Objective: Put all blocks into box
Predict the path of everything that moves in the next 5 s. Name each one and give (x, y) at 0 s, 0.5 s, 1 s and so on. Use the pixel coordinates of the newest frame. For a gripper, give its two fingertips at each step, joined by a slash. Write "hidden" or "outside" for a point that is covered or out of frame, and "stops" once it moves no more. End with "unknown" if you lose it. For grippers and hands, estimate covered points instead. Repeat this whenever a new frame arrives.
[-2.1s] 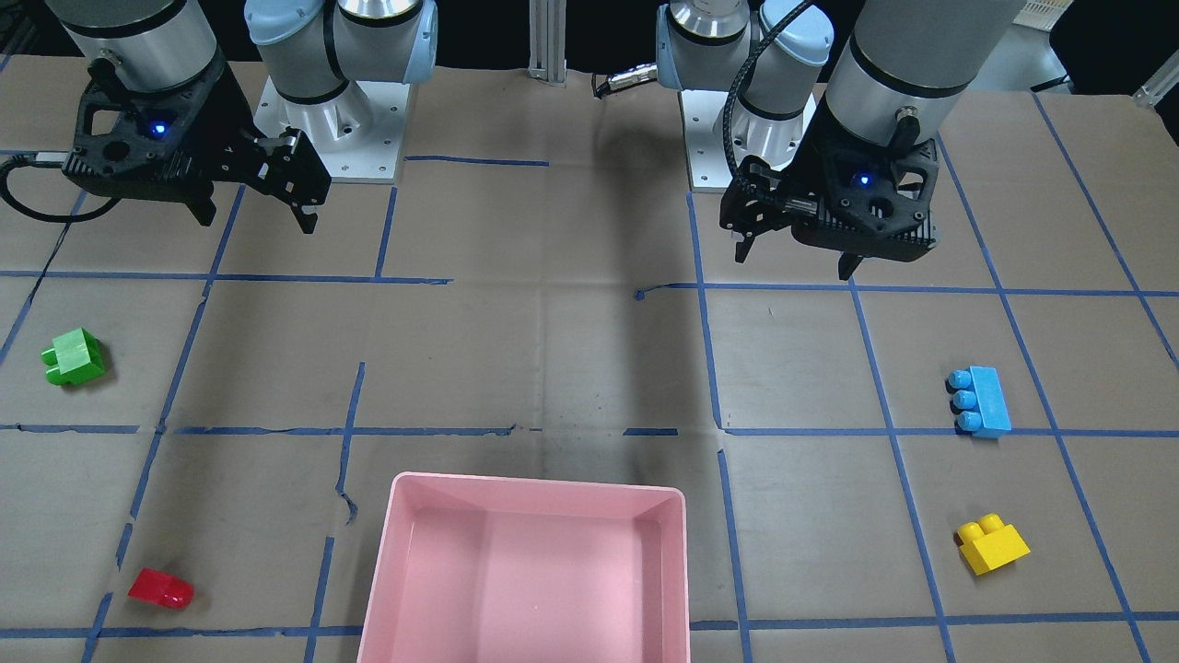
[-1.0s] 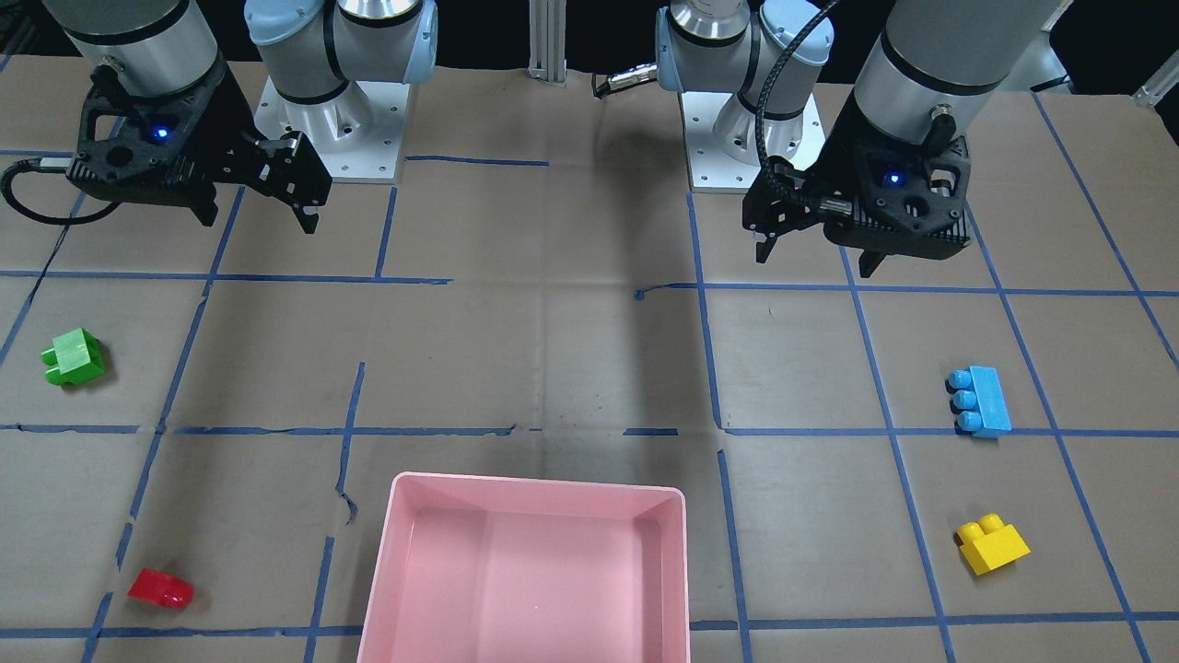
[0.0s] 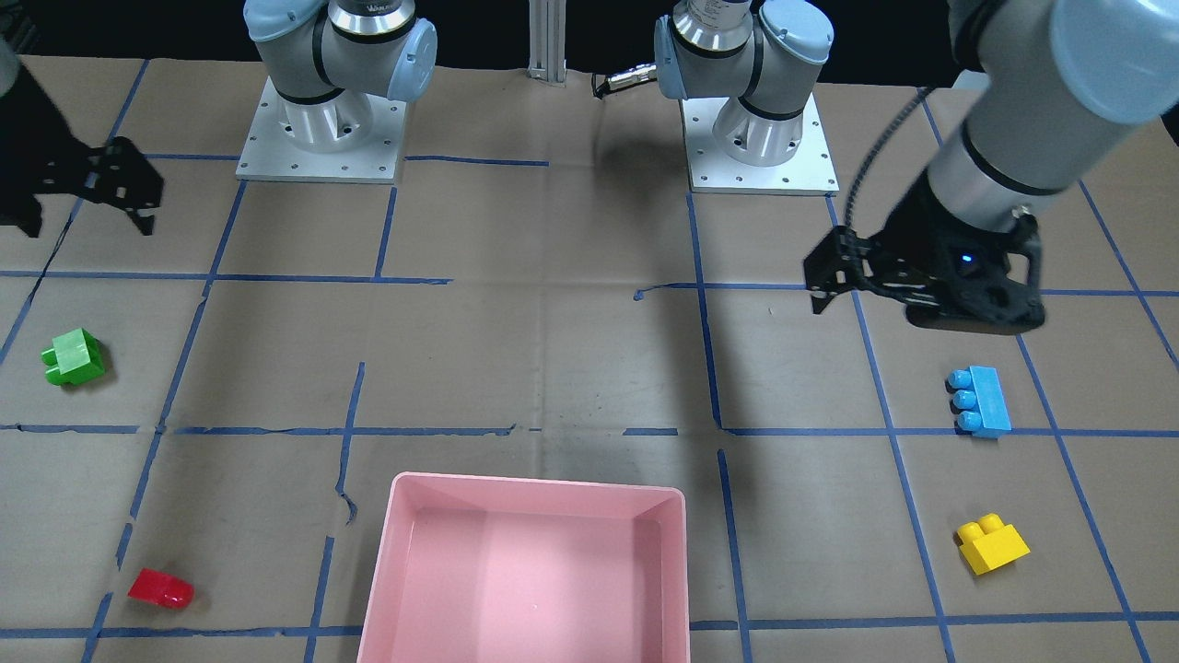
blue block: (980, 400) (980, 400) (980, 400) (980, 400) (981, 401) (983, 408) (977, 423) (899, 466) (741, 539) (640, 583) (620, 584)
green block: (74, 357) (74, 357) (74, 357) (74, 357) (74, 357) (74, 357) (74, 357) (70, 359) (63, 364) (51, 376) (31, 398)
robot's left gripper: (909, 314)/(821, 306) (1003, 351)/(928, 338) (1047, 378)/(981, 361) (1030, 402)/(968, 384) (1016, 423)/(955, 402) (1004, 423)/(955, 406) (1003, 425)/(963, 409) (936, 470)/(892, 440) (777, 563)/(738, 517) (635, 600)/(606, 549) (675, 619)/(627, 543)
robot's right gripper: (148, 230)/(44, 231) (40, 232)/outside outside outside (11, 265)/outside (64, 319)/outside (88, 339)/(23, 370) (101, 348)/(38, 379) (93, 358)/(49, 380) (56, 377)/(6, 399) outside

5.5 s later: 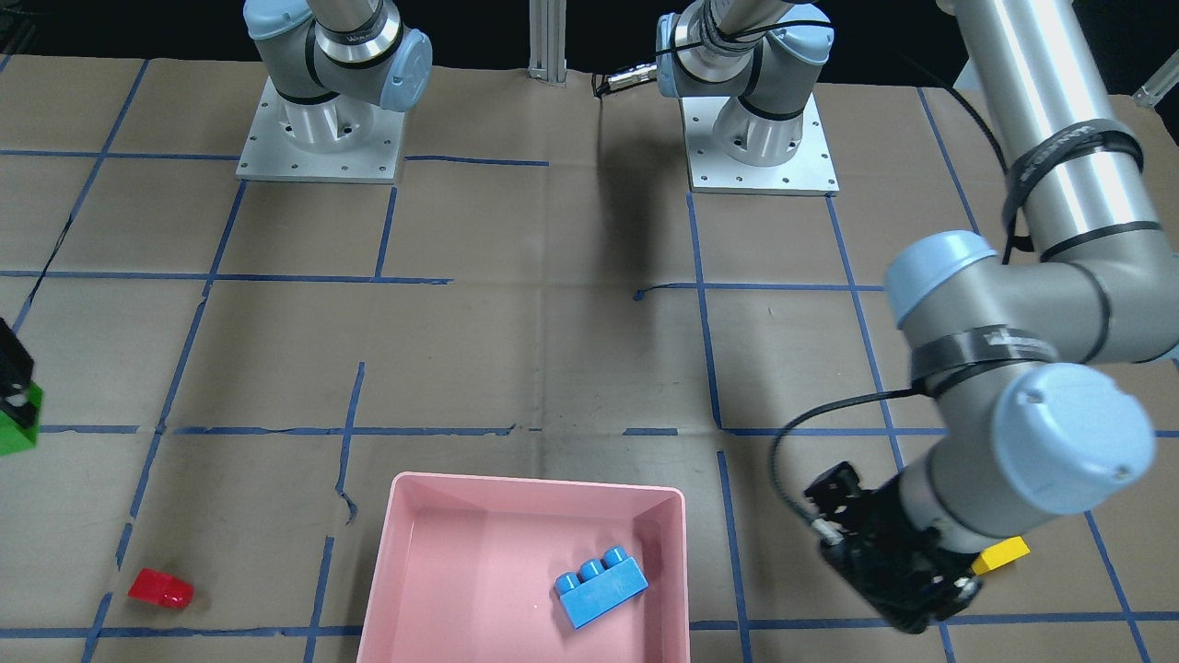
green block: (11, 420) (253, 498) (428, 572) (469, 608) stops
yellow block: (991, 543) (991, 543) (991, 543) (991, 543) (991, 543) (990, 543) (988, 543) (946, 543) (896, 542) (846, 542) (765, 540)
robot's left gripper: (879, 595)/(810, 527) (985, 566)/(926, 494) (1029, 559)/(980, 490) (1023, 569)/(974, 505) (1015, 568)/(968, 505) (1010, 567)/(966, 508) (1004, 560)/(974, 520) (998, 553)/(977, 525) (976, 552)/(953, 521) (894, 550)/(866, 518) (756, 551)/(725, 522)
robot's right gripper: (30, 424)/outside (274, 490)/(203, 508) (459, 568)/(400, 577) (489, 599)/(419, 609) (475, 575)/(386, 585) (369, 482)/(268, 486) (205, 479)/(106, 487) (194, 523)/(102, 562) (196, 557)/(123, 625) (198, 560)/(140, 634) (187, 556)/(133, 624)

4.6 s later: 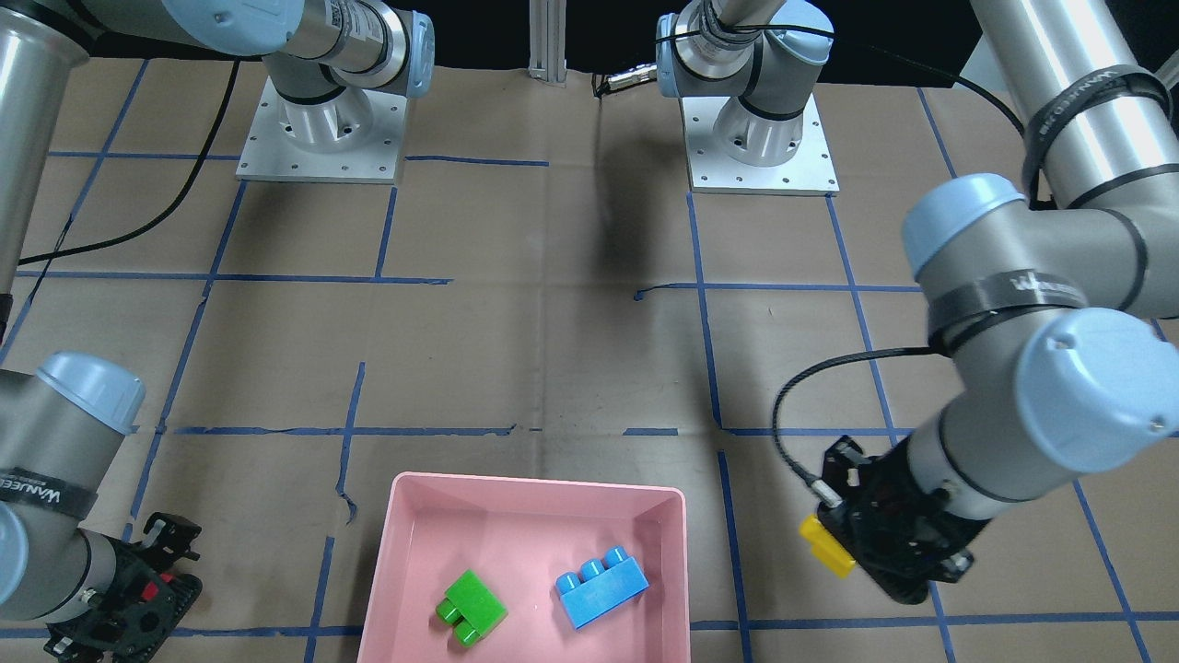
yellow block: (833, 541) (740, 540) (648, 539) (578, 538) stops
red block: (160, 589) (146, 592) (131, 595) (144, 592) (242, 572) (339, 551) (427, 556) (499, 562) (536, 551) stops
robot's left gripper: (865, 550)/(835, 518) (709, 559)/(679, 530) (616, 579)/(581, 545) (656, 576)/(590, 517) (736, 550)/(660, 496) (771, 519)/(688, 472) (816, 440)/(720, 419) (861, 383)/(758, 370) (886, 341)/(780, 330) (890, 318)/(783, 308) (890, 317)/(783, 306)
robot's right gripper: (193, 558)/(135, 631) (185, 560)/(137, 621) (170, 581)/(148, 609) (135, 594)/(107, 622) (137, 567)/(98, 589) (312, 535)/(275, 544) (466, 542)/(434, 544) (502, 564)/(441, 564) (504, 562)/(423, 562) (397, 485)/(311, 480) (322, 315)/(231, 307)

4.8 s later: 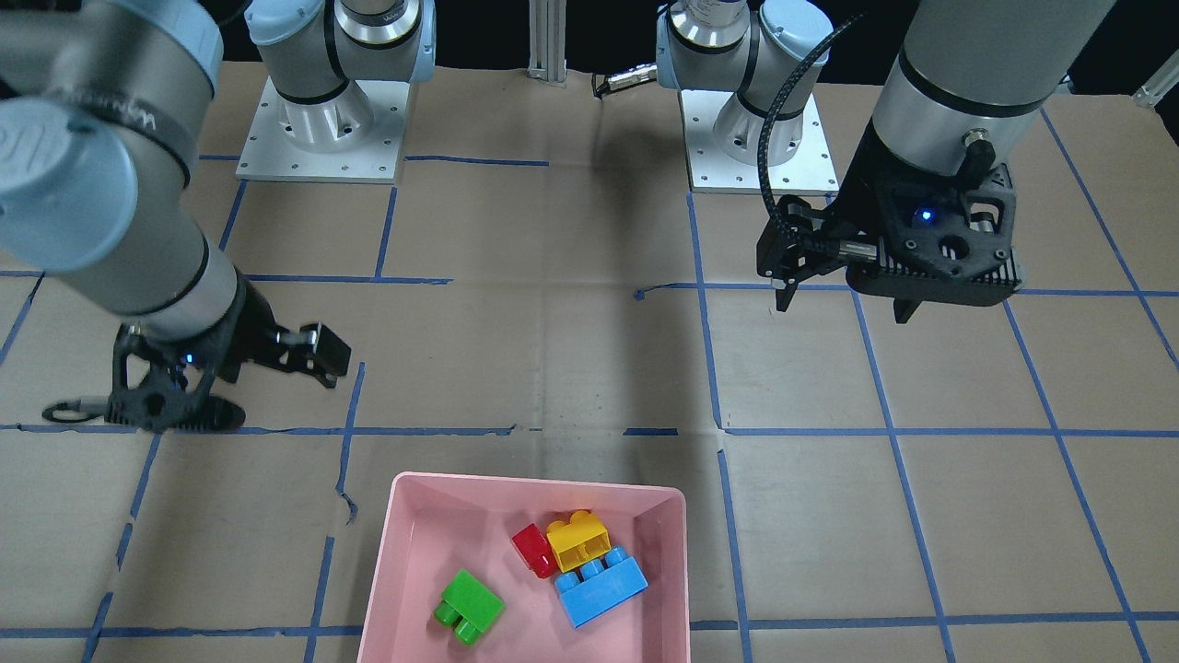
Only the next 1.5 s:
robot's right gripper: (336, 384)/(247, 378) (314, 245)/(222, 235) (315, 231)/(222, 222) (316, 232)/(223, 224)

